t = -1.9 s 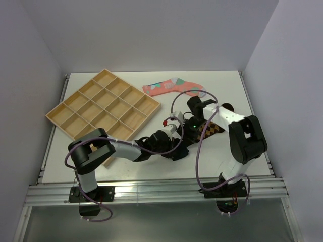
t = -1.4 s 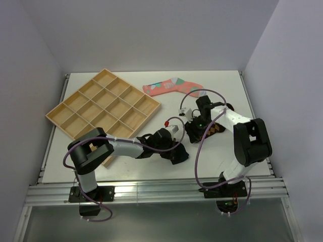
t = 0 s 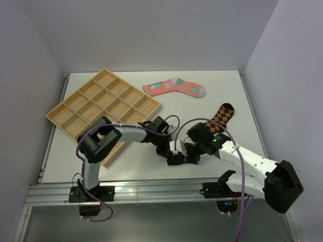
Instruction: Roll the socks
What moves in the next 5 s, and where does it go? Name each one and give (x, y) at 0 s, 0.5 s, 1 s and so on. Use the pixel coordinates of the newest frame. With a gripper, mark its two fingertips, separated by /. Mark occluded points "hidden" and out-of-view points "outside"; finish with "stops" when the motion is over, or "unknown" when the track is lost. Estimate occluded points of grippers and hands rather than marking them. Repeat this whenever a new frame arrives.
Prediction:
robot's left gripper: (175, 160)/(175, 160) (175, 160)/(175, 160) (174, 159)/(174, 159) (174, 155)/(174, 155) (173, 155)/(175, 154) (170, 150)/(174, 151) (175, 154)/(178, 156) (180, 154)/(183, 158) (178, 152)/(181, 156) (176, 155)/(179, 158) (179, 156)/(179, 156)
robot's right gripper: (184, 163)/(182, 155) (179, 166)/(177, 159) (179, 164)/(178, 160) (181, 160)/(180, 158) stops

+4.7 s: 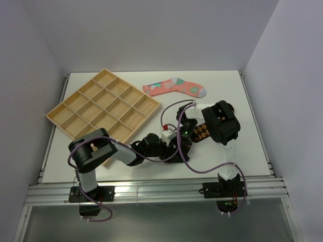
dark navy sock: (178, 155) (181, 154) (181, 153) (178, 154) (171, 155) (169, 157) (169, 158) (168, 158) (168, 158) (170, 157) (171, 157)
robot's left gripper: (177, 156)/(179, 157) (181, 155)/(181, 155) (181, 154)/(181, 154) (178, 155)/(178, 155) (169, 156)/(169, 156) (168, 159)/(168, 159) (168, 159)/(168, 159) (167, 159)/(168, 159) (162, 153)/(163, 152) (160, 148)/(162, 147) (164, 153)/(167, 154)
robot's right gripper: (181, 160)/(182, 160) (182, 158)/(184, 155) (183, 147)/(186, 142) (186, 139)/(190, 133) (190, 146)/(192, 139) (177, 157)/(176, 148) (173, 166)/(171, 156) (172, 161)/(172, 160) (171, 161)/(170, 160) (171, 161)/(171, 160) (173, 161)/(173, 161)

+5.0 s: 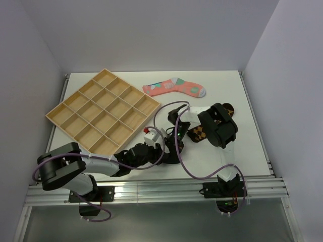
robot's left gripper: (165, 153)/(168, 154) (169, 155)/(172, 157) (169, 156)/(172, 158) (175, 156)/(175, 156) (175, 154)/(175, 154) (175, 153)/(175, 153) (176, 151)/(176, 151) (175, 151)/(175, 151) (175, 151)/(175, 151) (174, 150)/(174, 150) (162, 144)/(165, 143)
robot's right gripper: (173, 161)/(173, 161) (174, 161)/(174, 161) (174, 161)/(174, 161) (177, 160)/(179, 157) (177, 150)/(180, 146) (185, 145)/(187, 140) (189, 152)/(190, 144) (182, 156)/(182, 147) (179, 159)/(178, 150) (176, 154)/(175, 150) (175, 153)/(175, 149)

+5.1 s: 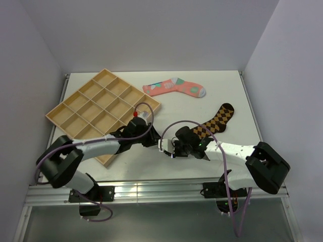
dark navy sock: (175, 152) (172, 142) (166, 131) (165, 128) (164, 129) (163, 130) (163, 131) (158, 123) (139, 93) (123, 80) (119, 80)
robot's left gripper: (161, 142)/(164, 140) (159, 139)/(162, 134) (163, 132)/(166, 126) (167, 127)/(170, 121) (168, 126)/(171, 121) (169, 126)/(171, 123) (170, 127)/(172, 125) (166, 121)/(167, 120) (132, 87)/(134, 85) (121, 75)/(122, 74) (116, 77)/(117, 76)
robot's right gripper: (175, 152)/(175, 149) (171, 139)/(172, 136) (170, 130)/(171, 127) (171, 127)/(172, 124) (171, 129)/(172, 126) (171, 131)/(173, 129) (172, 134)/(174, 130) (170, 136)/(174, 129) (179, 128)/(183, 120) (183, 122)/(188, 115) (183, 122)/(187, 115)

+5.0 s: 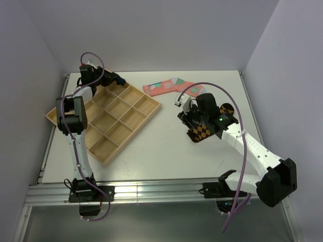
dark navy sock: (119, 80) (118, 83) (118, 86) (118, 88) (118, 88) (117, 89) (117, 89) hidden hidden (117, 89) (117, 89)
robot's left gripper: (116, 77)/(117, 76) (116, 85)/(117, 83) (116, 86)/(117, 84) (116, 87)/(117, 85) (115, 88)/(118, 84) (114, 90)/(118, 85) (113, 88)/(117, 83) (116, 79)/(121, 75) (134, 97)/(140, 94) (132, 106)/(138, 103) (132, 109)/(137, 106)
robot's right gripper: (183, 122)/(187, 115) (182, 124)/(186, 118) (182, 125)/(186, 119) (182, 126)/(186, 120) (183, 128)/(186, 122) (183, 127)/(187, 122) (183, 127)/(187, 121) (190, 133)/(194, 128) (189, 132)/(193, 126) (189, 134)/(194, 130) (189, 139)/(194, 134)

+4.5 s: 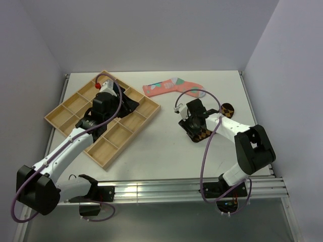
brown argyle sock: (213, 125) (213, 125) (213, 124) (210, 126) (198, 132) (189, 140) (188, 140) (189, 137) stops
robot's left gripper: (132, 106)/(138, 103) (132, 109)/(137, 106) (133, 110)/(139, 107) (134, 110)/(140, 108) (131, 115)/(135, 113) (141, 127)/(142, 127) (147, 132)/(147, 132) (163, 138)/(163, 138) (166, 136)/(166, 136) (158, 127)/(158, 128) (148, 125)/(149, 126)
robot's right gripper: (189, 134)/(194, 130) (189, 139)/(194, 134) (190, 141)/(194, 136) (193, 138)/(193, 138) (176, 145)/(176, 145) (173, 160)/(173, 160) (170, 155)/(170, 155) (172, 151)/(172, 151) (173, 151)/(176, 148) (186, 133)/(192, 129) (190, 137)/(196, 134)

